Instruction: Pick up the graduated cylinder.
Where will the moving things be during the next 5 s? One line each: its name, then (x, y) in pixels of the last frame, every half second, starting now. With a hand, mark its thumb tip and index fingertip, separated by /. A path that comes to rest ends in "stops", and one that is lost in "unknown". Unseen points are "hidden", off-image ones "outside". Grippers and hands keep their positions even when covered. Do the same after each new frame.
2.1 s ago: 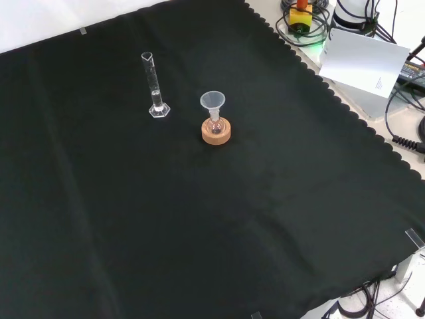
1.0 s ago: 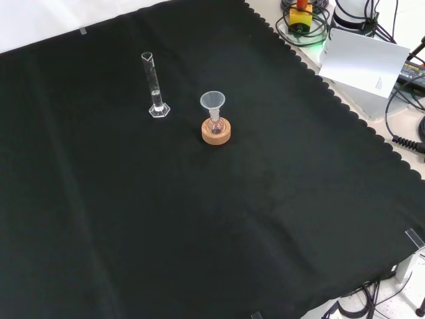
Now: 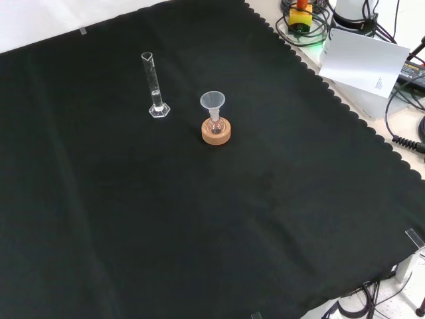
white and black robot hand: outside outside outside outside (159, 44)/(117, 39) (162, 48)/(120, 43) (166, 55)/(126, 52) (167, 66)/(129, 64) (167, 78)/(131, 76) (168, 84)/(134, 82) (167, 86)/(134, 84)

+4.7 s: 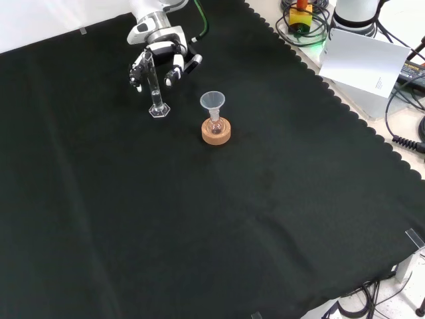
glass graduated cylinder: (154, 86) (154, 86) (154, 86) (154, 86) (154, 86) (155, 86) (155, 86) (154, 85) (152, 81) (152, 74) (158, 68)
white and black robot hand: (167, 84)/(134, 83) (166, 86)/(135, 85) (166, 88)/(136, 86) (165, 88)/(137, 87) (164, 88)/(137, 86) (165, 89)/(139, 87) (164, 89)/(141, 88) (160, 88)/(143, 88) (158, 86)/(141, 86) (160, 80)/(142, 79) (166, 74)/(148, 72)

